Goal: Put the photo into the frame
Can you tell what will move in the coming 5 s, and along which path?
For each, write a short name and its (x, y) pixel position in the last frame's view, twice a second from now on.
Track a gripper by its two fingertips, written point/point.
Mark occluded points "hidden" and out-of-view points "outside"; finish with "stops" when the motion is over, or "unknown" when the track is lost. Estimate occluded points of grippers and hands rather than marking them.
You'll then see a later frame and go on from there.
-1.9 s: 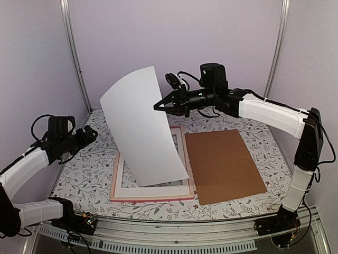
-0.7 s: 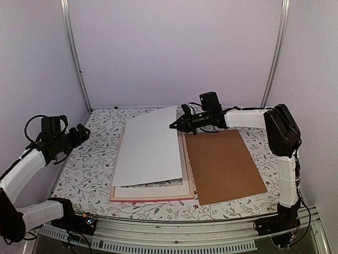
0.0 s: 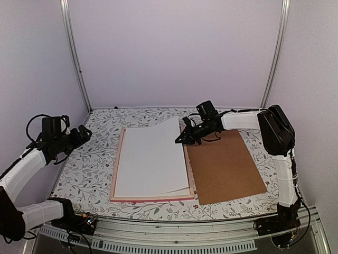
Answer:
robot's left gripper: (77, 143)/(91, 133) (78, 143)/(92, 133) (78, 143)/(92, 133) (79, 143)/(93, 133) (79, 143)/(93, 133) (80, 142)/(94, 132) (99, 143)/(114, 138) (134, 140)/(153, 140) (175, 147)/(195, 151) (199, 162)/(217, 168) (193, 168)/(211, 174)
robot's right gripper: (177, 142)/(177, 142) (174, 144)/(174, 144) (175, 145)/(175, 145) (176, 146)/(177, 147) (175, 145)/(180, 149) (183, 138)/(194, 142) (225, 138)/(239, 142) (241, 145)/(255, 150) (246, 144)/(260, 149) (246, 147)/(260, 153) (245, 148)/(259, 154)

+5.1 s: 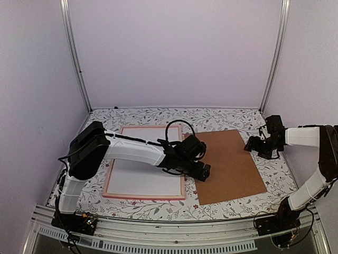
brown backing board: (222, 165) (222, 165) (222, 165) (221, 161) (219, 156) (217, 150) (212, 145) (204, 142) (196, 141) (185, 142) (175, 144)
robot's left gripper: (189, 168)/(208, 175) (186, 169)/(205, 175) (191, 171)/(210, 174) (188, 169)/(207, 171) (185, 167)/(203, 168) (185, 165)/(203, 166) (184, 163)/(202, 164) (177, 153)/(195, 152) (164, 121)/(181, 116) (164, 116)/(181, 111) (163, 120)/(174, 117)
robot's right gripper: (245, 148)/(258, 154) (243, 152)/(256, 157) (241, 151)/(251, 157) (242, 148)/(250, 154) (242, 133)/(248, 138) (237, 122)/(241, 127) (225, 119)/(228, 124) (210, 112)/(213, 118) (194, 115)/(199, 121) (182, 115)/(187, 122) (182, 118)/(188, 124)

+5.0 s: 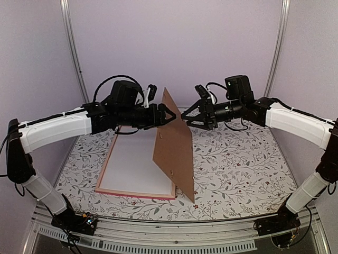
white photo sheet: (141, 159) (141, 159) (141, 159) (141, 159) (141, 159) (141, 159) (141, 159) (148, 161) (155, 162) stops
pink wooden picture frame: (141, 160) (141, 160) (141, 160) (141, 160) (141, 160) (141, 160) (141, 160) (148, 161) (155, 163) stops
brown backing board: (175, 144) (171, 148) (166, 152) (140, 134) (117, 120) (115, 122) (116, 125) (120, 126) (129, 134) (140, 140) (146, 142)
robot's left gripper: (163, 120)/(175, 116) (157, 126)/(161, 125) (150, 129)/(150, 129) (116, 110)/(116, 110) (92, 103)/(92, 103) (91, 105)/(91, 105) (92, 109)/(93, 108) (95, 110)/(95, 110) (100, 119)/(100, 119) (112, 126)/(112, 126) (119, 129)/(119, 128)
robot's right gripper: (182, 117)/(187, 124) (194, 126)/(201, 132) (198, 134)/(206, 140) (206, 132)/(215, 137) (174, 148)/(187, 149) (170, 158)/(180, 158) (173, 158)/(180, 158) (181, 159)/(187, 159) (190, 160)/(199, 160) (197, 143)/(210, 145) (196, 146)/(208, 148)

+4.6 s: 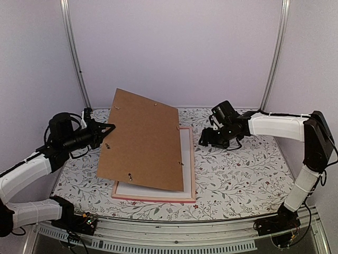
brown backing board: (143, 141) (147, 143) (148, 143) (148, 143) (148, 142) (146, 142) (147, 144) (151, 147) (153, 149) (155, 151) (156, 154)
robot's left gripper: (114, 127)/(114, 126) (120, 130)/(120, 129) (122, 129)/(122, 129) (122, 128)/(122, 128) (122, 128)/(122, 128) (121, 129)/(121, 129) (122, 130)/(122, 130) (126, 133)/(126, 133) (127, 134)/(127, 134) (130, 137)/(130, 136) (131, 139)/(131, 139)
robot's right gripper: (199, 143)/(211, 146) (195, 146)/(207, 148) (180, 155)/(193, 156) (175, 163)/(187, 163) (172, 165)/(185, 165) (170, 169)/(184, 168) (178, 163)/(193, 162) (190, 158)/(204, 158) (194, 160)/(208, 160) (195, 161)/(210, 161) (196, 161)/(210, 161)

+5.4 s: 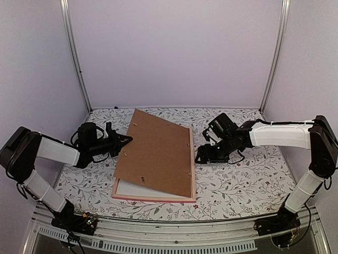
pink wooden picture frame: (156, 163) (156, 163) (156, 163) (157, 163) (158, 163) (159, 163) (160, 163) (160, 163) (160, 163) (160, 163) (164, 164)
brown backing board: (156, 154) (156, 156) (157, 157) (157, 159) (159, 159) (160, 159) (160, 161) (160, 162) (160, 162) (160, 162) (164, 163)
robot's left gripper: (132, 139)/(132, 139) (131, 142)/(131, 141) (131, 146)/(133, 142) (130, 150)/(134, 143) (131, 151)/(139, 144) (129, 152)/(140, 146) (129, 154)/(141, 149) (125, 152)/(139, 148) (119, 148)/(136, 146) (122, 157)/(138, 154) (127, 158)/(142, 154)
robot's right gripper: (196, 161)/(210, 161) (196, 161)/(210, 161) (196, 162)/(210, 161) (195, 163)/(209, 163) (195, 164)/(209, 163) (195, 165)/(208, 165) (194, 165)/(208, 165) (194, 165)/(207, 165) (192, 164)/(206, 164) (187, 162)/(201, 162) (184, 161)/(199, 161)

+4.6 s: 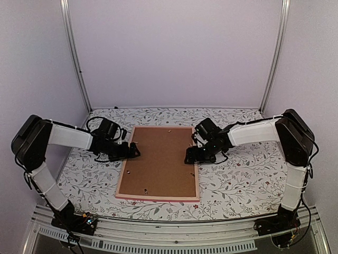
pink wooden picture frame: (160, 163) (165, 164) (171, 172) stops
brown backing board: (160, 162) (165, 164) (171, 171) stops
robot's left gripper: (124, 158)/(140, 154) (129, 160)/(143, 157) (133, 170)/(147, 168) (129, 163)/(145, 163) (130, 165)/(144, 165) (131, 165)/(144, 165) (131, 166)/(144, 166) (131, 166)/(144, 166) (129, 166)/(145, 166) (129, 163)/(143, 163) (132, 165)/(139, 166)
robot's right gripper: (186, 162)/(200, 162) (186, 161)/(200, 161) (196, 169)/(210, 170) (206, 179)/(220, 177) (208, 183)/(220, 181) (207, 184)/(218, 182) (208, 183)/(216, 182) (208, 181)/(214, 180) (205, 179)/(217, 177) (201, 161)/(215, 159) (197, 155)/(210, 153)

